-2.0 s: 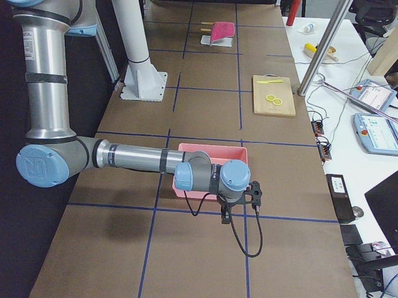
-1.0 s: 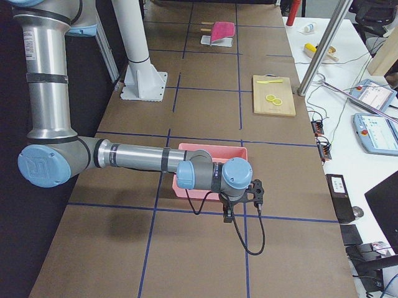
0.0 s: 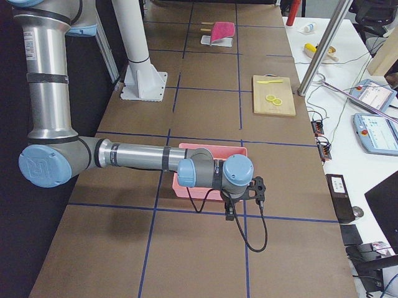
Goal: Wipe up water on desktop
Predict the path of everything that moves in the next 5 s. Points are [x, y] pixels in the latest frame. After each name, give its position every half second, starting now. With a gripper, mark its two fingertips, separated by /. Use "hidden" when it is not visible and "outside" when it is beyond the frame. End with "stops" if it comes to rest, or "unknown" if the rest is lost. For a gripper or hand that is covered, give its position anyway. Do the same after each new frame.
robot's left gripper: outside [228, 0]/[228, 2] [224, 11]/[225, 12] [222, 19]/[223, 21] [222, 22]/[223, 24] stops
robot's right gripper: [228, 191]/[228, 214] [229, 188]/[230, 211] [231, 185]/[232, 207] stops

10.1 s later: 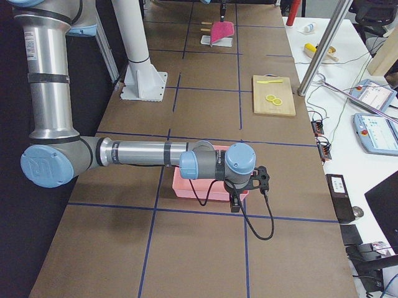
pink cloth: [221, 31] [224, 24] [228, 22] [232, 24] [237, 26] [234, 36] [230, 47] [226, 56] [224, 57] stops
robot's left gripper: [221, 24]/[221, 24] [223, 18]/[223, 18] [229, 9]/[229, 9] [235, 7]/[235, 7] [237, 17]/[237, 17] [239, 29]/[239, 29] [232, 42]/[233, 42] [226, 48]/[226, 48] [223, 49]/[223, 49] stops
robot's right gripper: [232, 184]/[233, 206] [232, 182]/[234, 204] [235, 178]/[238, 200] [240, 141]/[244, 160] [239, 93]/[243, 109] [220, 63]/[225, 75] [210, 54]/[216, 65] [207, 53]/[214, 63] stops

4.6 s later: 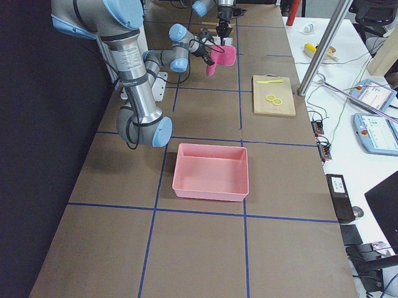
pink cloth: [221, 57] [221, 57] [221, 57] [215, 66] [211, 69] [206, 73] [202, 77] [199, 85] [195, 92] [202, 103] [211, 113]
robot's left gripper: [222, 48]/[222, 48] [223, 48]/[223, 48] [223, 48]/[223, 48] [221, 48]/[224, 48] [219, 45]/[227, 45] [226, 40]/[234, 42] [227, 27]/[233, 30] [226, 16]/[230, 20] [226, 7]/[227, 13] [227, 3]/[226, 8] [227, 2]/[227, 7]
robot's right gripper: [207, 54]/[214, 64] [210, 57]/[212, 60] [211, 58]/[211, 59] [211, 58]/[211, 58] [211, 57]/[211, 58] [209, 57]/[210, 57] [199, 62]/[199, 62] [186, 68]/[186, 68] [189, 78]/[189, 78] [204, 95]/[204, 95] [219, 110]/[219, 111]

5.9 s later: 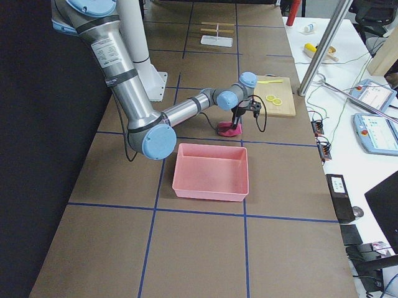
pink cloth: [229, 129] [222, 124] [218, 122] [215, 121] [212, 119] [211, 118] [210, 116] [204, 110] [211, 107] [223, 106] [225, 123]
robot's right gripper: [233, 126]/[233, 126] [218, 115]/[218, 115] [196, 103]/[196, 103] [199, 106]/[199, 106] [218, 123]/[218, 123] [222, 124]/[222, 124] [211, 113]/[211, 113] [199, 102]/[199, 102] [211, 93]/[211, 93] [223, 92]/[223, 92] [233, 112]/[233, 112]

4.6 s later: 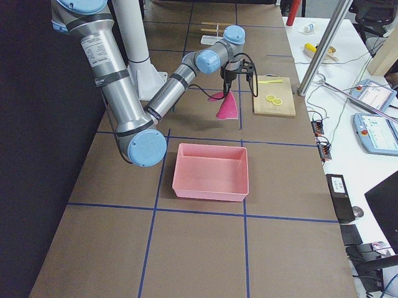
pink cloth: [226, 106] [224, 128] [222, 150] [220, 172] hidden hidden hidden hidden hidden hidden hidden
robot's right gripper: [226, 95]/[226, 95] [233, 120]/[233, 120] [222, 142]/[222, 143] [220, 142]/[221, 150] [221, 150]/[225, 169] [221, 187]/[226, 209] [222, 195]/[227, 217] stops

